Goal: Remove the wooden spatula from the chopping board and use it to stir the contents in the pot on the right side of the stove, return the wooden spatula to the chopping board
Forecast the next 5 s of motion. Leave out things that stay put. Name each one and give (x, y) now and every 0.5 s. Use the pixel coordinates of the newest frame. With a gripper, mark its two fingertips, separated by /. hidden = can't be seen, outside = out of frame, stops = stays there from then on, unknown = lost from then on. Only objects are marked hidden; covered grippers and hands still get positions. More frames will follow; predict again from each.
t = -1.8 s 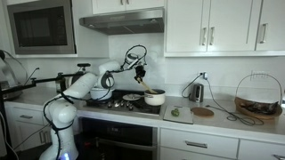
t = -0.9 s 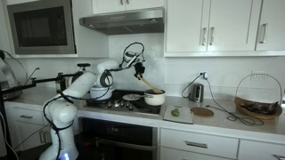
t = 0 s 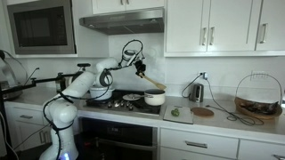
wooden spatula: (154, 82) (155, 80) (157, 78) (159, 78) (162, 80) (164, 83) (165, 86) (165, 90) (165, 94) (165, 97) (166, 98)
gripper: (144, 76)/(142, 78) (144, 74)/(142, 76) (147, 72)/(145, 74) (149, 72)/(147, 74) (151, 74)/(149, 75) (155, 77)/(152, 77) (160, 80)/(156, 80) (162, 85)/(159, 85) (163, 89)/(160, 89) (163, 92)/(160, 92) (166, 93)/(162, 93)

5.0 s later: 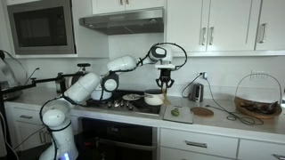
wooden spatula: (166, 98) (168, 99) (168, 102) (169, 104) (169, 104) (170, 106) (170, 107) (170, 108) (171, 108) (170, 109) (170, 111)
gripper: (166, 93)/(162, 93) (168, 95)/(165, 95) (169, 98)/(165, 98) (169, 100)/(165, 100) (170, 101)/(167, 101) (171, 103)/(167, 103) (171, 105)/(168, 105) (172, 106)/(168, 106) (172, 107)/(168, 107) (172, 110)/(169, 110) (172, 112)/(169, 111)

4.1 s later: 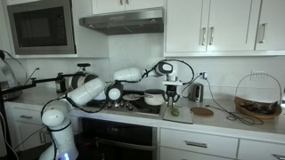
wooden spatula: (171, 108) (170, 110) (170, 111) (170, 112) (169, 113) (168, 113) stops
gripper: (172, 108)/(168, 107) (172, 111)/(169, 110) (172, 112)/(169, 111) (171, 113)/(167, 112) (170, 113)/(165, 112) (173, 112)/(162, 110) (175, 110)/(163, 108) (177, 102)/(165, 101) (180, 90)/(169, 91) (180, 84)/(169, 85) (180, 85)/(169, 86)

